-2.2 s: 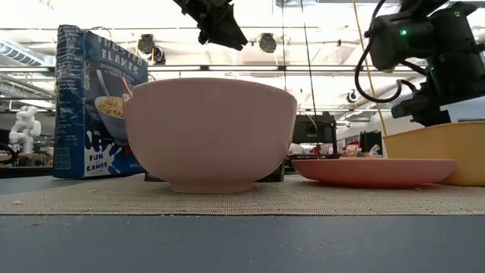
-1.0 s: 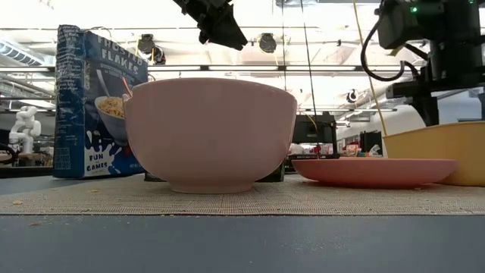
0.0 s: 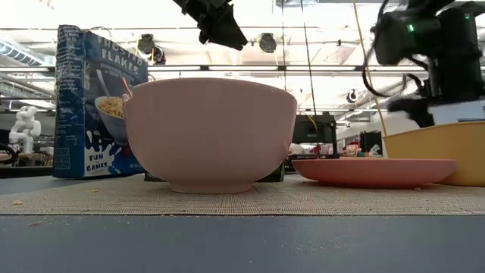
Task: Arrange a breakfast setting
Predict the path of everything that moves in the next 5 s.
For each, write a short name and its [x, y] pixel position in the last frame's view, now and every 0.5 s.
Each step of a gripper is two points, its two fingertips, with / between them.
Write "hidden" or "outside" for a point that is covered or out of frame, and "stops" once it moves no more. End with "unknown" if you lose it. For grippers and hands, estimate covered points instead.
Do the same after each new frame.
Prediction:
robot's right gripper: [442, 154]/outside [441, 175]/outside [442, 174]/outside [426, 148]/[468, 153] [379, 74]/[401, 99] [367, 18]/[364, 45] [368, 13]/[359, 39] [391, 23]/[369, 50] [455, 57]/[425, 75] [473, 114]/[430, 117] [464, 127]/[427, 128]

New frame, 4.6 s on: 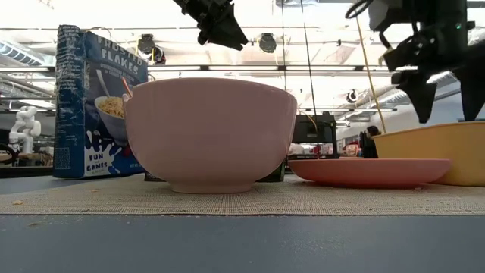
dark brown muffin: hidden hidden hidden hidden hidden hidden hidden [429, 111] [317, 30] hidden hidden
robot's left gripper: [242, 49]/[247, 44] [242, 49]/[247, 44] [242, 49]/[247, 44] [243, 49]/[247, 44] [242, 49]/[247, 44] [242, 49]/[247, 44] [242, 49]/[247, 44] [243, 49]/[247, 44] [257, 25]/[262, 20] outside outside
robot's right gripper: [469, 120]/[428, 122] [460, 131]/[423, 131] [461, 144]/[426, 142] [468, 152]/[431, 149] [462, 156]/[426, 150] [465, 162]/[435, 157] [447, 148]/[428, 146] [436, 111]/[423, 111] [317, 24]/[321, 39] outside outside

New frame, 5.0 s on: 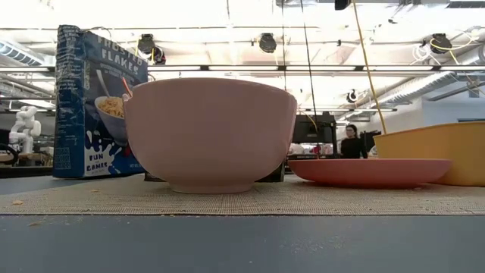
robot's right gripper: outside outside outside outside outside outside outside outside outside outside outside/[341, 8]

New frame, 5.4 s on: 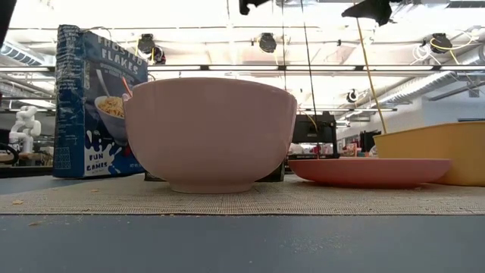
dark brown muffin: hidden [353, 8] [335, 49] [320, 79] [312, 88] [308, 93] [312, 88] [313, 88] [315, 98] [322, 111] [333, 113]
robot's left gripper: outside [337, 5]/outside [325, 58]/[338, 45] [312, 77]/[324, 63] [298, 92]/[309, 81] [299, 90]/[310, 80] [306, 84]/[317, 73] [304, 85]/[314, 74] [309, 104]/[320, 97] [316, 105]/[327, 99] [328, 104]/[340, 98]
robot's right gripper: outside/[343, 15] outside/[352, 3] outside/[378, 5] [367, 35]/[365, 48] [349, 66]/[343, 85] [334, 75]/[327, 94] [327, 91]/[321, 108] [335, 90]/[327, 105] [345, 98]/[343, 104] stops

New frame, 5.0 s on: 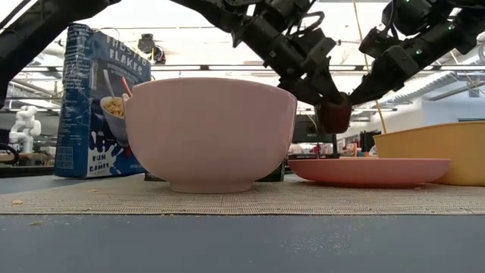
dark brown muffin: [333, 113] [340, 123] [341, 127] [344, 130] [347, 132] [347, 139] [343, 147] [342, 151] [346, 150] stops
pink plate: [370, 172] [370, 172] [370, 172] [370, 172] [370, 172] [370, 172] [370, 172] [377, 173] [383, 173] stops
robot's left gripper: [328, 104]/[340, 98] [333, 115]/[348, 110] [332, 118]/[347, 114] [333, 113]/[350, 107] [336, 121]/[353, 117] [337, 135]/[354, 132] [333, 138]/[350, 136] [331, 144]/[348, 142] [336, 144]/[353, 140] stops
robot's right gripper: [346, 99]/[344, 105] [350, 106]/[349, 110] [357, 116]/[357, 115] [356, 116]/[360, 111] stops

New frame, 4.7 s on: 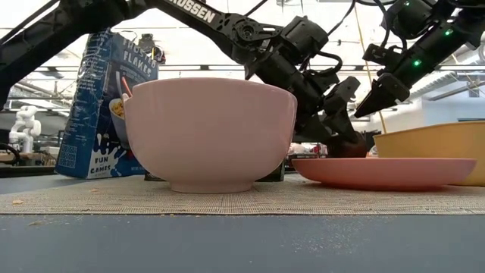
robot's left gripper: [336, 144]/[354, 138] [334, 144]/[357, 137] [333, 144]/[357, 137] [331, 138]/[355, 129] [335, 109]/[358, 96] [336, 80]/[358, 65] [304, 43]/[319, 27] [229, 18]/outside [161, 46]/[172, 30] [122, 81]/[135, 75] [125, 80]/[138, 74]

